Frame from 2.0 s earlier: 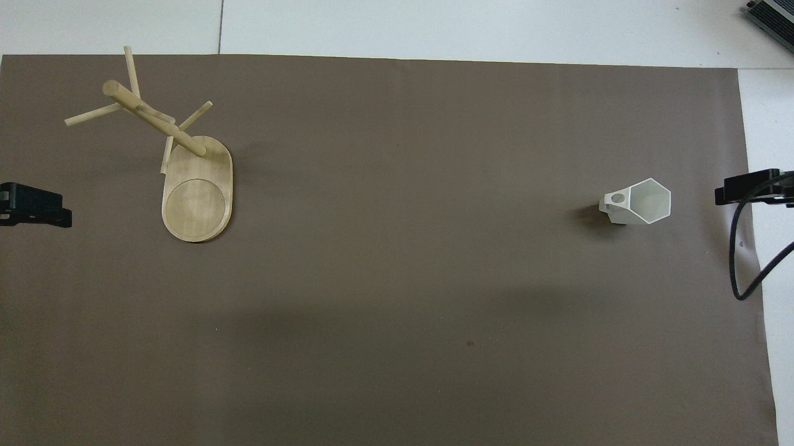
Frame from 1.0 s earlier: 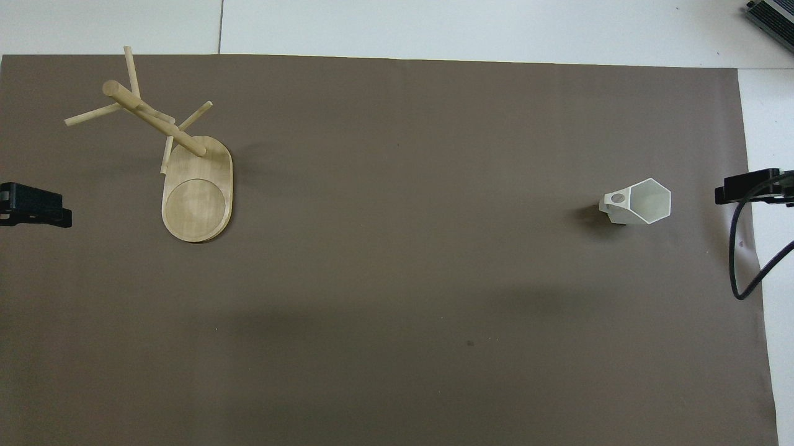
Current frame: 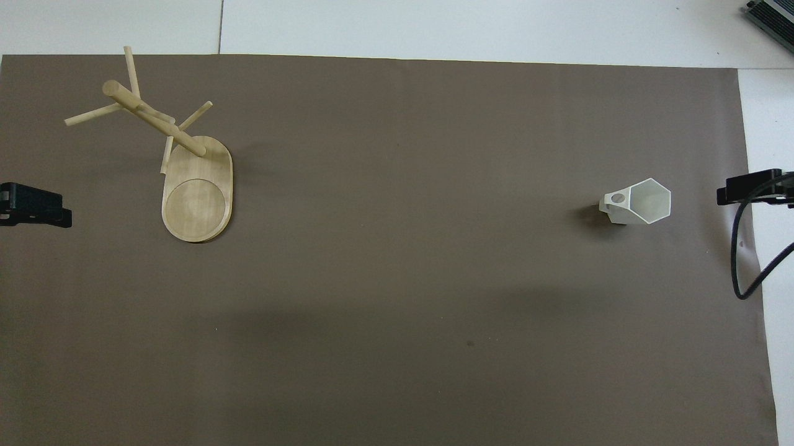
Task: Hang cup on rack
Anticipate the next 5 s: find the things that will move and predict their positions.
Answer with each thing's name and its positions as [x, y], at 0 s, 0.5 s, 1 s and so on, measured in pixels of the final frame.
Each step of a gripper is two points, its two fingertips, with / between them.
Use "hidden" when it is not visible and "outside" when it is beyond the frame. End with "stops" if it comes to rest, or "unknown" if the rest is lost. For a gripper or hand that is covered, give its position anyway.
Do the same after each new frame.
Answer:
robot's right gripper: [788, 203]/[722, 200] [784, 198]/[719, 194] [768, 196]/[706, 193] [731, 200]/[675, 196] [715, 184]/[664, 180] [703, 180]/[654, 179] [696, 186]/[649, 185] [687, 195]/[642, 194] [686, 197]/[641, 196] [677, 198]/[646, 197] [664, 198]/[656, 198]

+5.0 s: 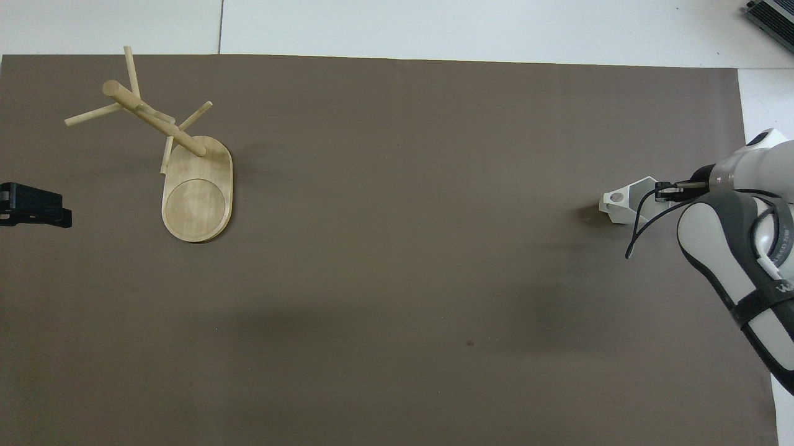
white hexagonal cup: [636, 201] [637, 199] [640, 196] [651, 186] [658, 175] [660, 177] [613, 180] [538, 182] [452, 201] [376, 223] [319, 220]
robot's left gripper: [61, 218]/outside [61, 218]/outside [61, 218]/outside [61, 218]/outside [61, 218]/outside [61, 218]/outside [72, 219]/outside [116, 235]/[51, 264] [169, 256]/[119, 311] [194, 251]/[171, 323] [203, 236]/[198, 311]
robot's right gripper: [665, 198]/[655, 198] [662, 198]/[659, 198] [669, 192]/[667, 192] [681, 186]/[679, 186] [689, 171]/[687, 171] [681, 175]/[678, 174] [643, 177]/[641, 176] [573, 180]/[570, 179] [491, 199]/[489, 199] [417, 223]/[415, 222] [361, 224]/[359, 223]

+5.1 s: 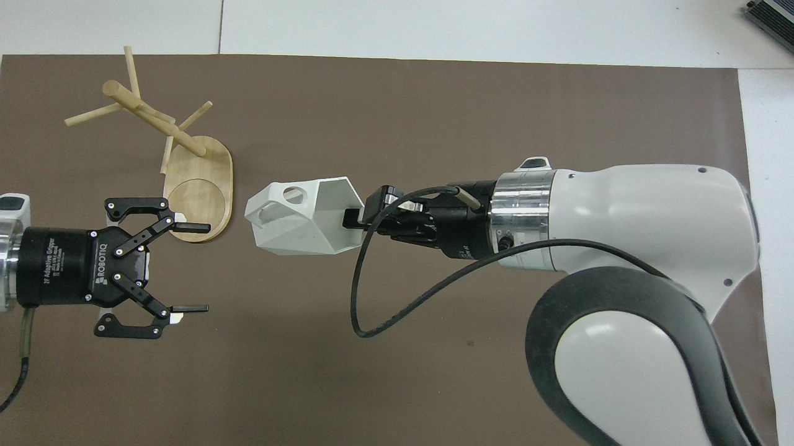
white hexagonal cup: [305, 217] [293, 203] [286, 204] [280, 204] [280, 204] [280, 205] [274, 209] [263, 208] [262, 219] [235, 199] [207, 172]
robot's left gripper: [206, 230]/[204, 304] [202, 204]/[210, 273] [209, 185]/[219, 256] [240, 181]/[250, 249] [251, 182]/[260, 253] [262, 189]/[268, 245] [257, 190]/[261, 247] [245, 189]/[249, 245] [241, 202]/[245, 256] [210, 194]/[224, 238] [179, 178]/[205, 209]
robot's right gripper: [353, 222]/[351, 220] [339, 214]/[337, 212] [334, 215]/[332, 214] [327, 216]/[325, 214] [327, 216]/[325, 214] [327, 216]/[325, 214] [322, 219]/[320, 218] [341, 224]/[317, 204] [388, 216]/[344, 194] [447, 186]/[400, 169] [492, 166]/[448, 147]

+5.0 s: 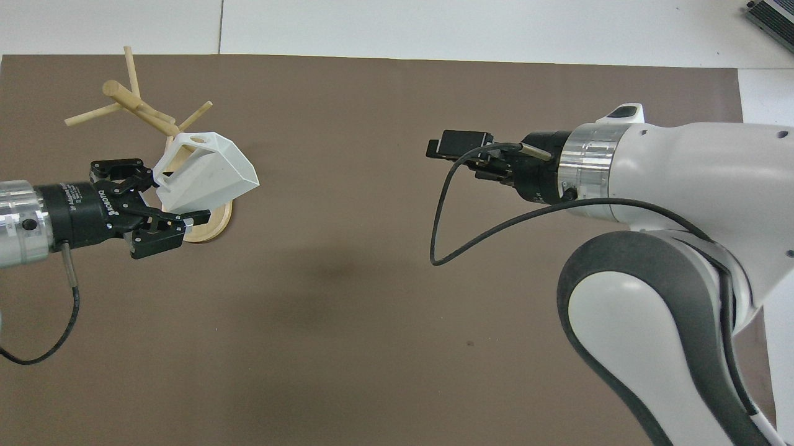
white hexagonal cup: [207, 172] [215, 161] [216, 151] [211, 145] [206, 136] [201, 128] [199, 127] [191, 125] [188, 125] [178, 125] [176, 124]
robot's left gripper: [179, 178]/[205, 209] [188, 169]/[219, 196] [190, 164]/[223, 185] [182, 154]/[218, 171] [183, 149]/[219, 163] [178, 146]/[214, 157] [176, 147]/[212, 156] [170, 146]/[206, 154] [168, 147]/[204, 154] [157, 146]/[196, 153] [149, 145]/[196, 154]
robot's right gripper: [492, 167]/[447, 147] [551, 159]/[505, 148] [611, 168]/[562, 167] [661, 179]/[607, 180] [721, 191]/[658, 195] [759, 205]/[693, 205] [785, 208]/[718, 206] stops

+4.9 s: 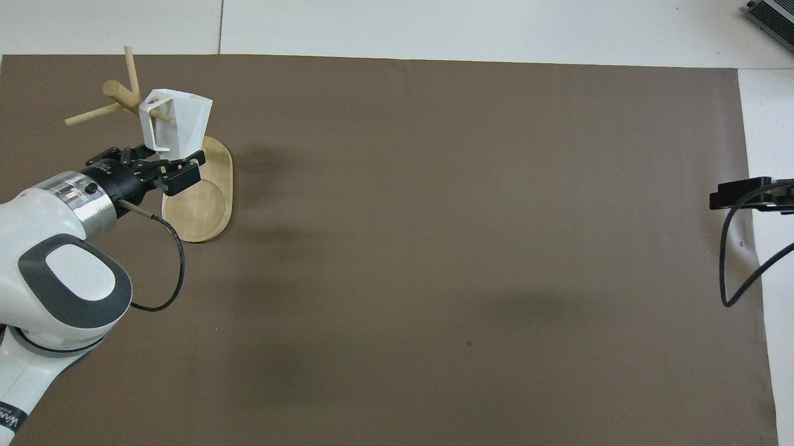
robot's left gripper: [151, 145]/[197, 154] [123, 150]/[170, 167] [73, 145]/[123, 182] [74, 139]/[102, 198] [76, 155]/[71, 219] [74, 169]/[39, 223] [46, 194]/outside [29, 218]/outside [58, 217]/outside [77, 206]/[2, 206] [77, 218]/[2, 218]

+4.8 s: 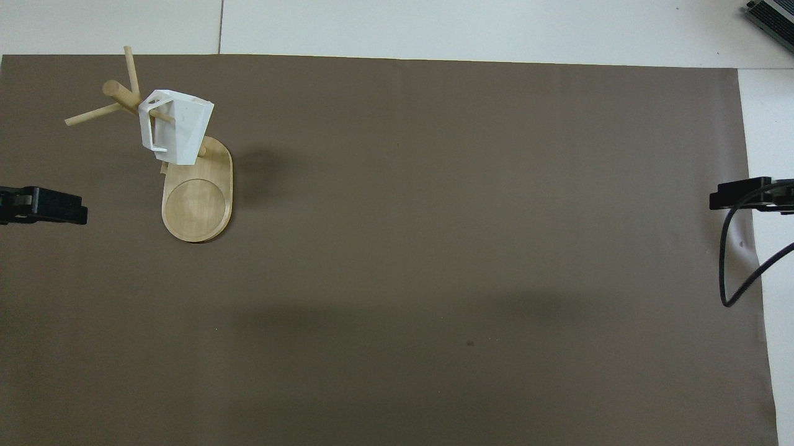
robot's left gripper: [77, 214]/[1, 214] [76, 218]/[1, 219] [73, 218]/outside [71, 218]/outside [70, 223]/outside [69, 225]/outside [70, 225]/outside [72, 227]/outside [66, 227]/outside stops
robot's right gripper: [780, 209]/[714, 204] [780, 209]/[714, 204] [780, 209]/[714, 204] [780, 209]/[714, 204] [780, 209]/[714, 204] [780, 209]/[714, 204] [780, 209]/[714, 204] [780, 209]/[714, 204] [780, 209]/[714, 204] [780, 209]/[714, 204] [755, 206]/[688, 205]

